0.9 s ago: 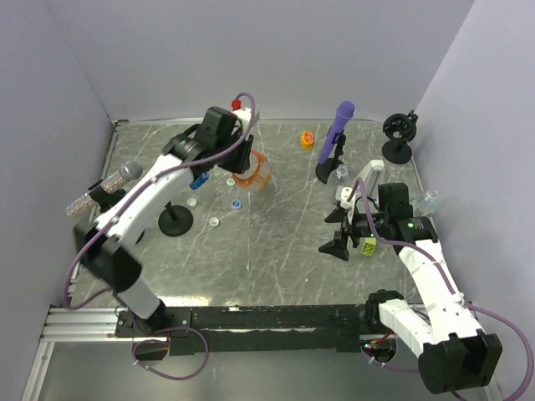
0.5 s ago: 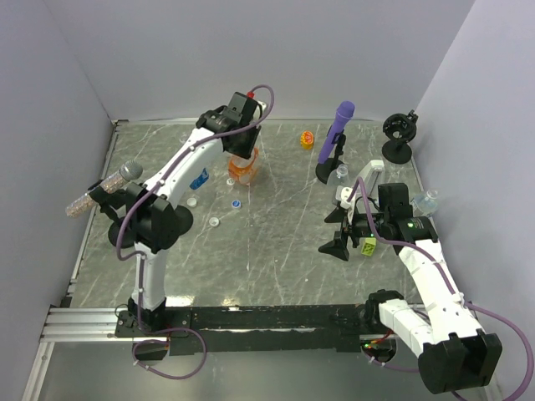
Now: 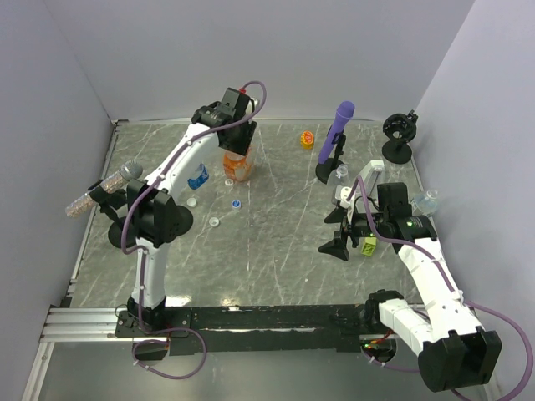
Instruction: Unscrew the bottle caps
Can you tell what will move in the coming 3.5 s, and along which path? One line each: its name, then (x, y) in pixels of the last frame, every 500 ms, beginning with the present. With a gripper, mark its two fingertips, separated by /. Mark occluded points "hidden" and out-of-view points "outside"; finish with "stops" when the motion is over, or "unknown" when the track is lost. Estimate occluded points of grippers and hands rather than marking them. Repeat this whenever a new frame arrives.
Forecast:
robot's left gripper: (230, 149)/(244, 154) (230, 150)/(245, 155) (231, 150)/(246, 156) (228, 152)/(245, 158) (194, 145)/(223, 158) (169, 181)/(196, 193) (160, 194)/(188, 203) (161, 197)/(188, 205)
robot's right gripper: (318, 249)/(324, 221) (318, 249)/(324, 221) (318, 249)/(324, 221) (318, 249)/(324, 221) (330, 239)/(342, 210) (351, 221)/(380, 196) (365, 213)/(400, 199) (367, 214)/(403, 204)

